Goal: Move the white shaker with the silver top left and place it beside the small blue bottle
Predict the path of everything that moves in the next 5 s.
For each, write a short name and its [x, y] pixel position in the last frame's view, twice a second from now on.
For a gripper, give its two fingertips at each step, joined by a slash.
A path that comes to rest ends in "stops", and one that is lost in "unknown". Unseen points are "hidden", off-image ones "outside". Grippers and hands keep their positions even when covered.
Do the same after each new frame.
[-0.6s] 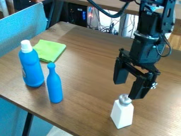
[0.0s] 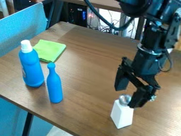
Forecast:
white shaker with silver top: [122, 112] [124, 115] [125, 119] [91, 110] [61, 107] [69, 107] [78, 106] [85, 105] stops
black robot gripper: [121, 89]/[134, 107] [121, 98]/[133, 114] [120, 107]/[131, 122] [84, 98]/[97, 111] [51, 97]/[66, 109] [61, 97]/[74, 108] [71, 96]/[83, 107] [79, 94]/[90, 104] [76, 81]/[92, 93] [54, 59]/[69, 68] [17, 29]/[31, 34]

